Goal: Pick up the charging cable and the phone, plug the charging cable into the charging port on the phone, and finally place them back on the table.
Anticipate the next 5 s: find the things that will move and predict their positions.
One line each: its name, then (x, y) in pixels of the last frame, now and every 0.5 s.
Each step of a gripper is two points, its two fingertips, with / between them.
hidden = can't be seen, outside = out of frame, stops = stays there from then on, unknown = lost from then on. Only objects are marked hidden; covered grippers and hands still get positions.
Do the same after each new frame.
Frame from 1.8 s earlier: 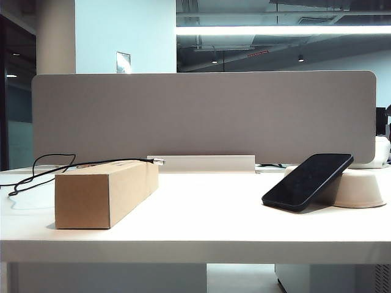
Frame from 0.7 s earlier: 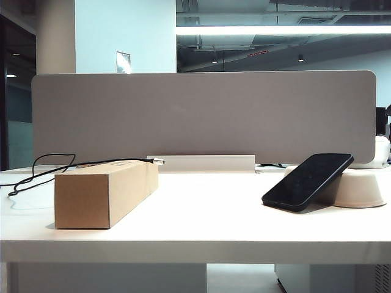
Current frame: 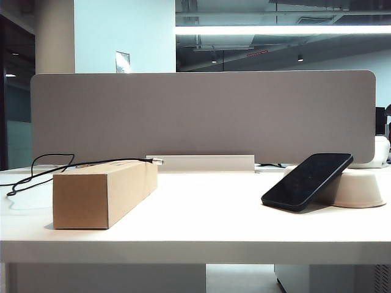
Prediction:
black smartphone: (307, 182) (307, 182) (307, 182) (307, 182) (307, 182) (307, 182) (307, 182) (307, 182) (300, 175) (292, 166) (294, 137)
robot's left gripper: outside outside outside (2, 51)/(3, 51) (68, 60)/(69, 60) (110, 89)/(117, 87) (110, 96)/(119, 94) (109, 95)/(118, 93) (110, 96)/(119, 95) (130, 106)/(138, 106) (142, 123)/(148, 124)
robot's right gripper: outside outside (383, 112)/(390, 115) (347, 149)/(372, 163) (332, 162)/(356, 180) (314, 173)/(341, 194) (307, 188)/(332, 210) (298, 183)/(320, 206) (299, 185)/(301, 187) (290, 180)/(293, 183) (287, 120)/(289, 123)

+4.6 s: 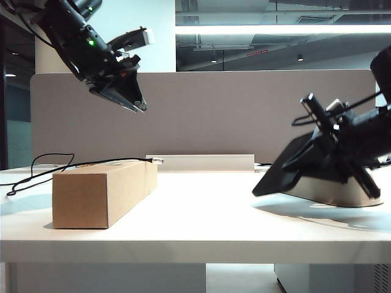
black smartphone: (290, 164) (295, 129) (300, 94) (305, 75) (305, 76) (304, 75) (303, 72) (298, 49) (288, 0) hidden hidden
black charging cable: (63, 169) (63, 169) (63, 169) (63, 169) (61, 166) (63, 169) (66, 165) (71, 145) (63, 124) (47, 112) (36, 121)
robot's left gripper: (135, 108)/(142, 108) (142, 127)/(147, 129) (159, 144)/(162, 149) (158, 149)/(160, 154) (155, 163)/(157, 168) (158, 161)/(158, 162) (157, 161)/(158, 162) (173, 106)/(174, 106) (178, 42)/(179, 41) outside outside
robot's right gripper: (289, 173)/(291, 176) (288, 108)/(290, 111) (299, 83)/(301, 86) (303, 89)/(305, 91) (303, 88)/(305, 91) (303, 88)/(305, 91) (303, 88)/(305, 91) (299, 71)/(301, 74) outside outside outside

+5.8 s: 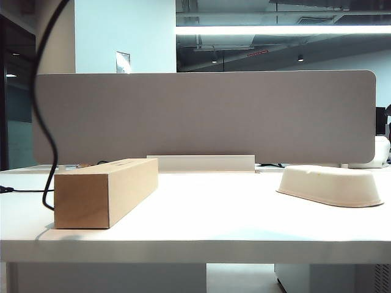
black charging cable: (44, 125) (55, 124) (55, 124) (58, 125) (56, 126) (56, 126) (57, 127) (53, 127) (51, 128) (53, 128) (55, 128)

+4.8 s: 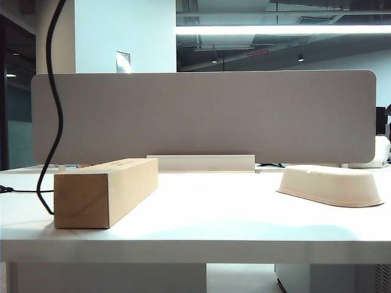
black charging cable: (54, 128) (57, 128) (56, 128) (52, 128) (52, 128) (50, 128) (52, 128) (53, 128) (46, 129) (54, 128) (91, 137)
robot's right gripper: outside outside outside outside outside outside outside outside outside outside (277, 29)/(279, 32)

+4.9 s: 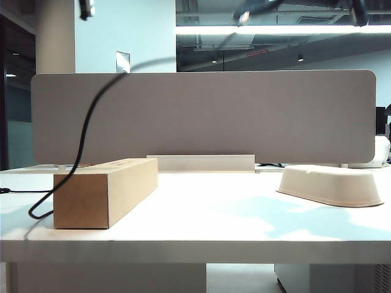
black smartphone: (266, 1) (282, 104) (294, 146) (301, 168) (302, 175) (306, 178) stops
black charging cable: (87, 125) (104, 181) (111, 197) (114, 192) (114, 199) (114, 203) stops
robot's left gripper: outside (114, 36)/(115, 35) (100, 48)/(100, 47) (98, 41)/(99, 40) (97, 37)/(98, 37) (95, 25)/(96, 24) (70, 30)/(71, 30) (52, 47)/(53, 47) outside outside outside
robot's right gripper: outside (281, 113)/(283, 115) (291, 162)/(293, 165) (299, 176)/(301, 179) (295, 178)/(310, 193) (309, 181)/(338, 208) (356, 129)/(357, 130) outside outside outside outside

